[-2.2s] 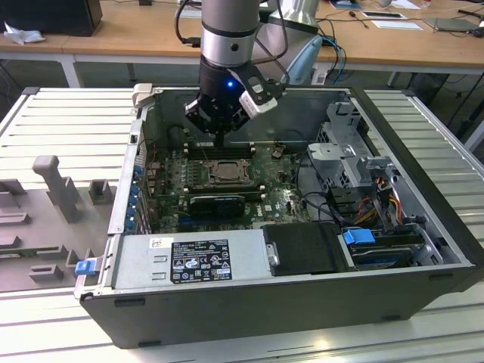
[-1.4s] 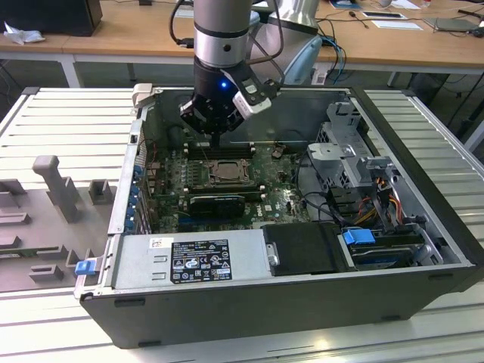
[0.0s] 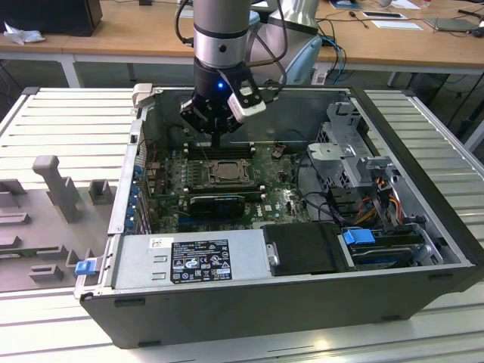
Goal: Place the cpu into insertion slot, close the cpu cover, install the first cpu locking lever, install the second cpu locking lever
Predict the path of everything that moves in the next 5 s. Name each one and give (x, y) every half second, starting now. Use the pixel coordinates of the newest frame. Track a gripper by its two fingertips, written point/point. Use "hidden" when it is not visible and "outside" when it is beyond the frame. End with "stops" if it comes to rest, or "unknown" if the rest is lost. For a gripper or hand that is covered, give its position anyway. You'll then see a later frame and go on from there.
gripper: (216, 148)/(215, 148) (216, 148)/(216, 148) (215, 148)/(215, 148) (212, 148)/(212, 148) (199, 148)/(198, 148) (194, 149)/(194, 149) (190, 149)/(190, 149) (187, 149)/(186, 149) (184, 149)/(184, 149) (181, 149)/(181, 149) (187, 145)/(186, 145)

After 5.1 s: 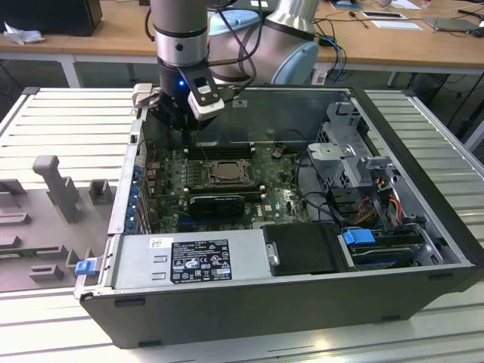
metal cpu locking lever: (202, 149) (202, 149) (204, 148) (207, 148) (213, 149) (221, 152) stops
gripper: (187, 145)/(187, 145) (189, 142)/(188, 142) (192, 142)/(192, 142) (198, 142)/(198, 142) (209, 142)/(209, 142) (215, 142)/(215, 142) (217, 142)/(217, 142) stops

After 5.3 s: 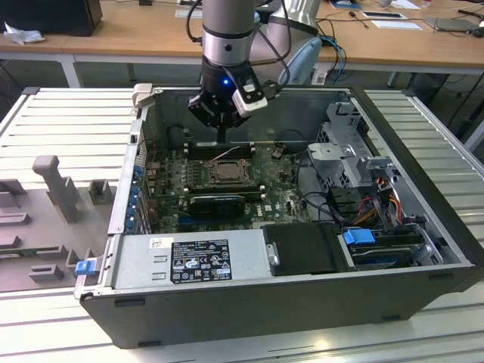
gripper: (221, 142)/(221, 142) (222, 142)/(222, 142) (222, 140)/(221, 140) (222, 142)/(222, 142) (223, 144)/(223, 144) (224, 147)/(223, 147) (227, 151)/(226, 151) (228, 152)/(228, 152) (231, 154)/(231, 154) stops

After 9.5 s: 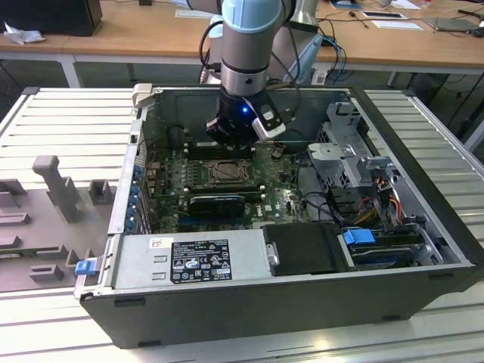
gripper: (235, 158)/(235, 158) (235, 159)/(235, 159) (236, 160)/(235, 160) (236, 161)/(235, 161) (236, 163)/(236, 163) (237, 165)/(236, 165) (237, 162)/(237, 162) (237, 160)/(237, 160) (238, 162)/(237, 162) (238, 163)/(238, 163) (239, 169)/(238, 169)

